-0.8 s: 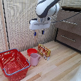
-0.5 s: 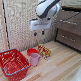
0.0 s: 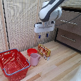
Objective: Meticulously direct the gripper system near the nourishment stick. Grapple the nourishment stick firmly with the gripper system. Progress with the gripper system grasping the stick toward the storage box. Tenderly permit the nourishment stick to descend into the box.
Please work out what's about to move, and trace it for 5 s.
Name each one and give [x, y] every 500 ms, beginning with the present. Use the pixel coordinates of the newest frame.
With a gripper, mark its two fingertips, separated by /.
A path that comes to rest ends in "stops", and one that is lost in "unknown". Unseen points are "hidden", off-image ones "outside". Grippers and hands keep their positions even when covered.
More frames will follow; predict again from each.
yellow and red snack box: [44, 52] [44, 52] [44, 52] [44, 52] [44, 52] [46, 50] [46, 42] [45, 32] [44, 26] [35, 31] [27, 36]
gripper: [47, 36]/[41, 37] [48, 41]/[42, 42] [48, 45]/[41, 46] [47, 49]/[41, 50] [46, 50]/[43, 50] [46, 48]/[45, 48] [47, 39]/[46, 39] [47, 29]/[45, 29] [43, 22]/[41, 22] [36, 24]/[34, 24] [28, 30]/[25, 30]

